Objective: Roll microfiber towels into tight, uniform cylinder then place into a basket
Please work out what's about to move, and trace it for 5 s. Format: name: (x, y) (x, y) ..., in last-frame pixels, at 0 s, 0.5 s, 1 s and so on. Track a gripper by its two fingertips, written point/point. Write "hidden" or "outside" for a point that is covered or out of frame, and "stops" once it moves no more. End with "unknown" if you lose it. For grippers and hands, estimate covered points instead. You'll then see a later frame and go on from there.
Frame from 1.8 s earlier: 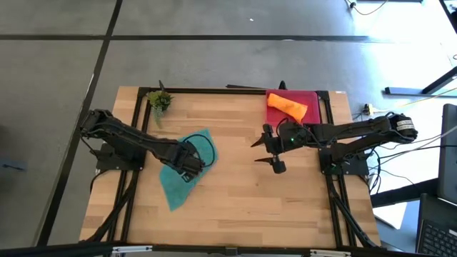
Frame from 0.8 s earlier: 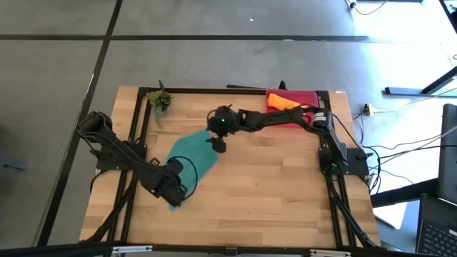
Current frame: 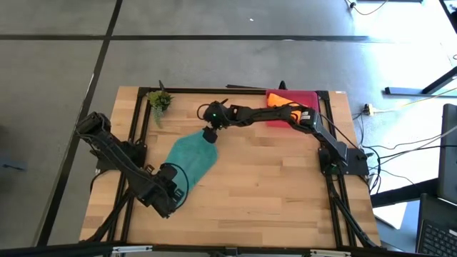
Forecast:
teal microfiber towel: (186, 168) (186, 168) (186, 168) (187, 167) (188, 166) (190, 167) (193, 169) (195, 170) stops
robot's left gripper: (168, 180)/(172, 183) (168, 180)/(172, 183) (168, 180)/(172, 183) (168, 180)/(172, 183) (168, 179)/(172, 183) (173, 166)/(176, 170) (175, 164)/(176, 166) (192, 165)/(192, 166) (188, 165)/(188, 165) (178, 167)/(178, 167) (183, 148)/(183, 151)
robot's right gripper: (203, 129)/(207, 120) (203, 132)/(208, 123) (204, 133)/(208, 124) (206, 129)/(206, 128) (207, 128)/(207, 128) (211, 142)/(211, 142) (214, 149)/(214, 149) (220, 161)/(220, 161) stops

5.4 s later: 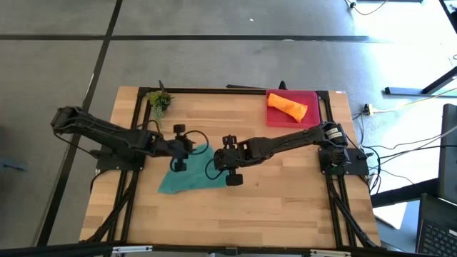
teal microfiber towel: (196, 171) (196, 171) (196, 171) (196, 171) (196, 171) (207, 165) (213, 141) (215, 120) (223, 134) (226, 156) (228, 160)
robot's left gripper: (195, 144)/(195, 149) (213, 149)/(212, 154) (219, 154)/(217, 159) (211, 158)/(210, 160) (208, 158)/(208, 158) (212, 146)/(212, 146) (210, 119)/(210, 119) (206, 109)/(206, 109) (207, 141)/(207, 141) (201, 170)/(201, 170) (211, 173)/(211, 175)
robot's right gripper: (223, 162)/(223, 162) (223, 162)/(223, 162) (222, 162)/(222, 162) (223, 162)/(223, 162) (225, 160)/(225, 160) (236, 142)/(236, 142) (235, 114)/(235, 114) (233, 99)/(233, 98) (241, 136)/(241, 136) (246, 167)/(246, 167) (249, 176)/(249, 176)

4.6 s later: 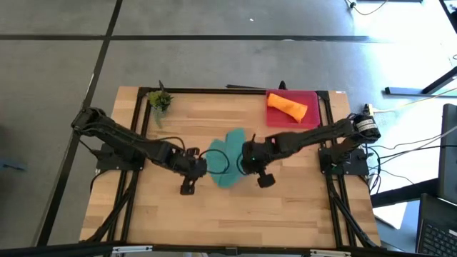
robot's left gripper: (202, 176)/(202, 176) (214, 173)/(214, 175) (222, 164)/(222, 169) (224, 166)/(225, 170) (223, 165)/(224, 169) (219, 161)/(220, 165) (219, 164)/(219, 164) (217, 155)/(217, 155) (209, 165)/(209, 165) stops

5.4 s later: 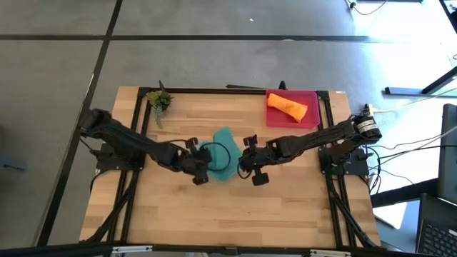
teal microfiber towel: (221, 156) (216, 141) (215, 116) (214, 118) (212, 141) (217, 153) (219, 160) (220, 162) (219, 156) (219, 151) (218, 148)
robot's left gripper: (209, 160)/(209, 160) (197, 135)/(197, 135) (187, 100)/(187, 100) (191, 114)/(191, 114) (195, 153)/(195, 153) (194, 177)/(194, 177) (196, 184)/(196, 184) (194, 186)/(194, 186) (191, 166)/(191, 166) (193, 151)/(193, 151) (194, 137)/(194, 137)
robot's right gripper: (243, 162)/(243, 162) (239, 129)/(239, 129) (239, 94)/(239, 94) (242, 110)/(242, 109) (244, 151)/(244, 150) (252, 177)/(252, 177) (252, 187)/(252, 187) (253, 191)/(253, 191) (248, 173)/(248, 172) (247, 153)/(247, 153) (248, 146)/(248, 145)

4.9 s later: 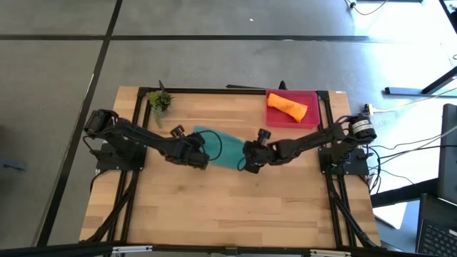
robot's left gripper: (195, 139)/(195, 139) (196, 135)/(196, 135) (196, 132)/(198, 134) (195, 130)/(198, 133) (195, 150)/(197, 153) (190, 153)/(193, 156) (191, 153)/(193, 156) (192, 147)/(194, 149) (202, 137)/(204, 140) (210, 140)/(212, 144) (210, 155)/(211, 159)
robot's right gripper: (248, 146)/(248, 146) (248, 144)/(248, 143) (247, 145)/(249, 140) (240, 151)/(243, 144) (242, 154)/(244, 147) (244, 151)/(246, 145) (244, 156)/(245, 149) (243, 173)/(242, 166) (245, 178)/(242, 171) (240, 165)/(238, 157) (237, 165)/(236, 158)

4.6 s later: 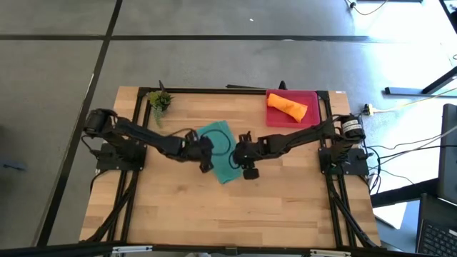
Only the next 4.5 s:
robot's left gripper: (209, 147)/(211, 150) (208, 155)/(210, 158) (205, 151)/(207, 155) (208, 166)/(209, 170) (207, 178)/(208, 182) stops
robot's right gripper: (238, 163)/(237, 155) (238, 168)/(236, 161) (237, 172)/(235, 165) (241, 176)/(237, 169) (242, 188)/(238, 181) (239, 183)/(236, 177) (235, 180)/(235, 179) (234, 180)/(234, 179) (232, 174)/(232, 174) (227, 148)/(227, 148)

